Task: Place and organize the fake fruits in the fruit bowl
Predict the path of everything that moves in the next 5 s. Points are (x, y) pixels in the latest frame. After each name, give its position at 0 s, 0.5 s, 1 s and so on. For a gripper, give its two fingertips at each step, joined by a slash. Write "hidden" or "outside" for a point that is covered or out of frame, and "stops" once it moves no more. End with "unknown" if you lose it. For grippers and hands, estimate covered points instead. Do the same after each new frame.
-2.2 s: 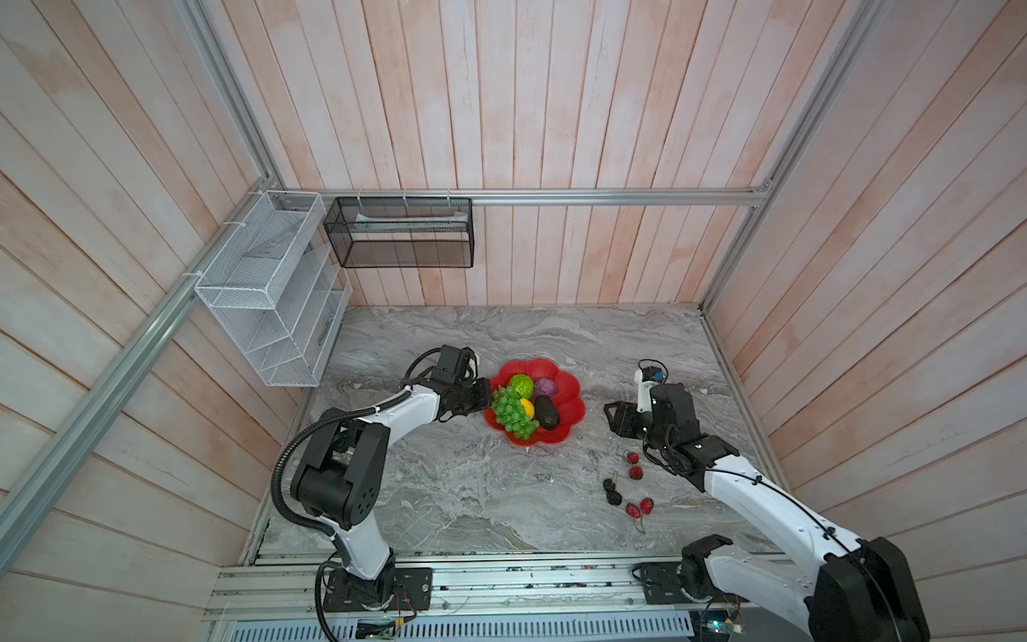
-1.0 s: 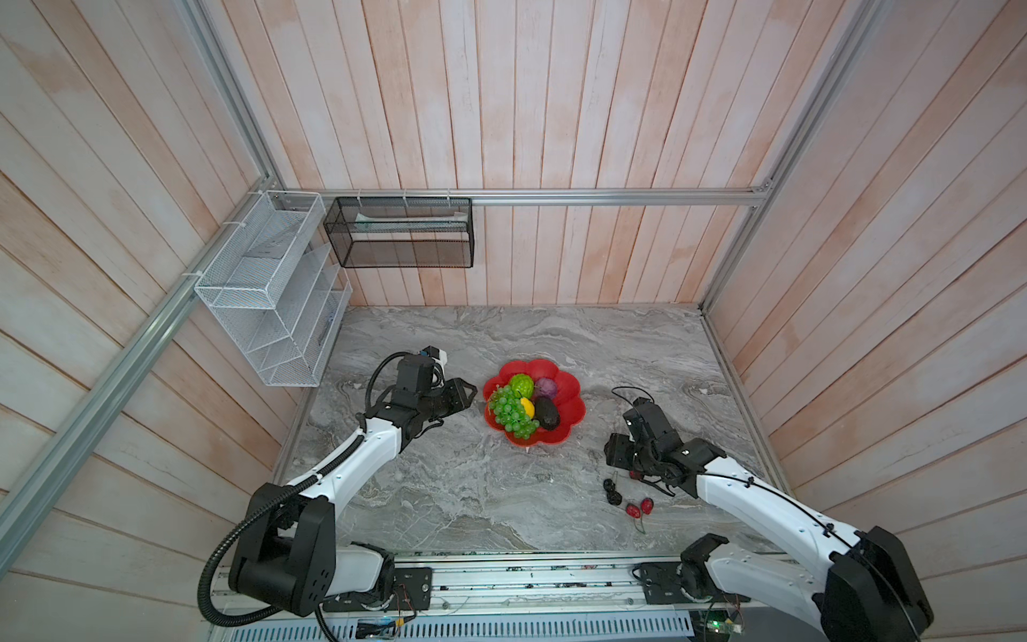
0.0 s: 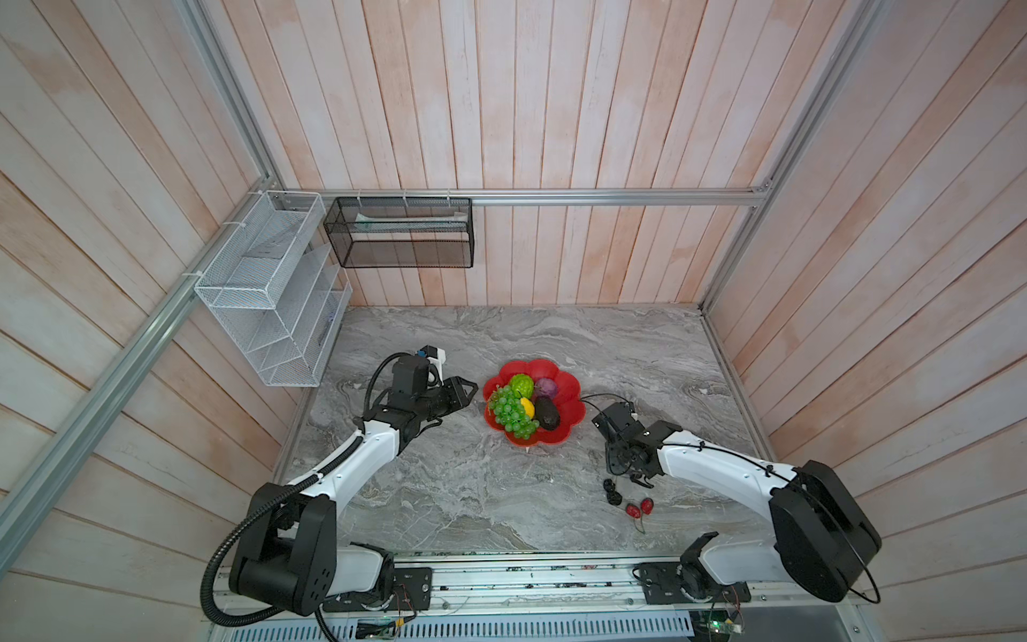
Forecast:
robot's right gripper: (620, 459)/(633, 459) (628, 457)/(631, 457) (625, 440)/(626, 440) (581, 385)/(581, 385) (567, 389)/(567, 389) (561, 391)/(567, 392) (566, 377)/(579, 377) (598, 434)/(617, 436) (601, 476)/(621, 480) (606, 480)/(613, 481) (609, 476)/(609, 476)

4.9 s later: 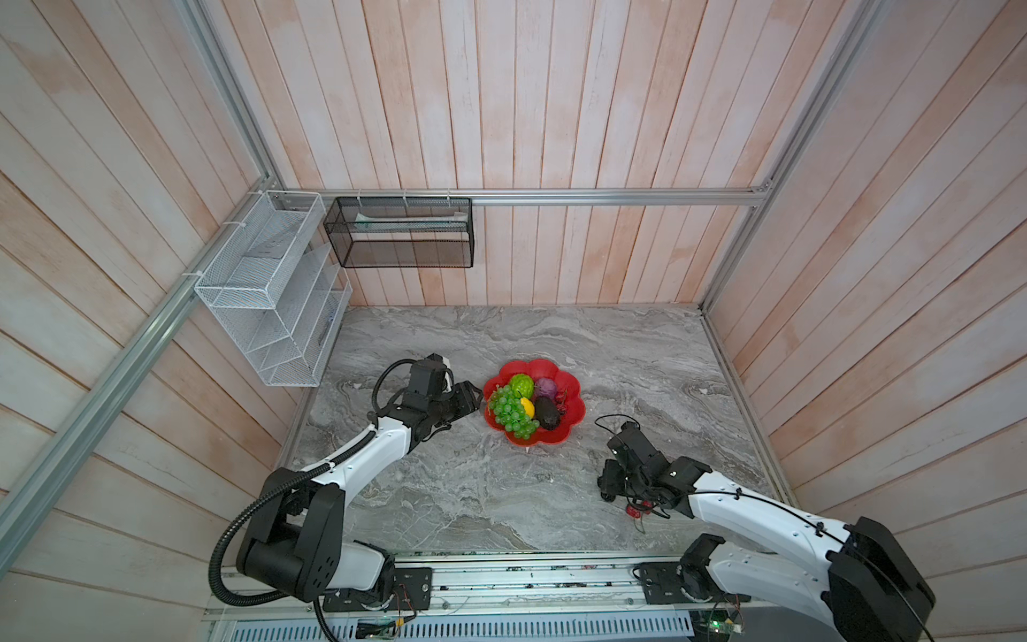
black cherry pair: (607, 490) (597, 457) (571, 401) (566, 403) stops
robot's right gripper: (608, 477)/(609, 477) (602, 444)/(602, 444) (574, 389)/(574, 389) (565, 392)/(565, 392) (560, 390)/(560, 390) (557, 382)/(565, 382) (596, 413)/(607, 414) (609, 486)/(633, 491) (621, 519)/(649, 527) (627, 511)/(645, 519) (608, 507)/(627, 515)

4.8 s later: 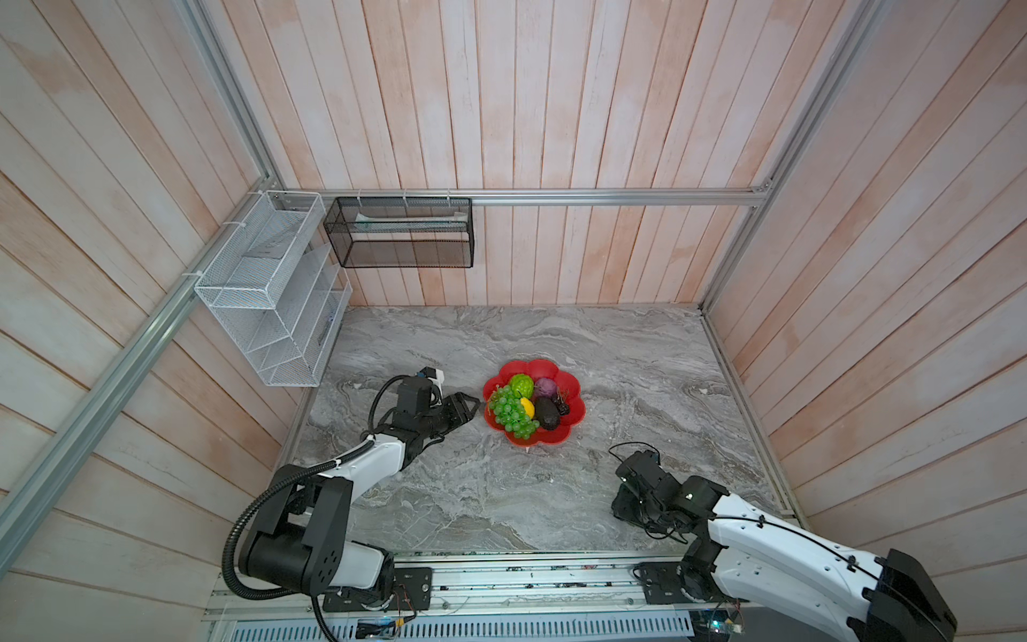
robot's left gripper: (463, 411)/(479, 402) (463, 412)/(479, 403) (463, 413)/(479, 404) (463, 413)/(478, 403) (460, 409)/(476, 400) (455, 410)/(471, 400) (453, 414)/(470, 404) (451, 415)/(469, 404) (420, 407)/(449, 392) (388, 383)/(429, 378) (363, 402)/(403, 396)
robot's right gripper: (614, 506)/(631, 514) (605, 510)/(620, 516) (608, 512)/(616, 514) (614, 512)/(615, 512) (591, 431)/(592, 431) (575, 413)/(576, 412) (568, 402)/(569, 401) (564, 393)/(571, 390) (573, 364)/(597, 354) (644, 352)/(686, 352) (662, 387)/(702, 392)

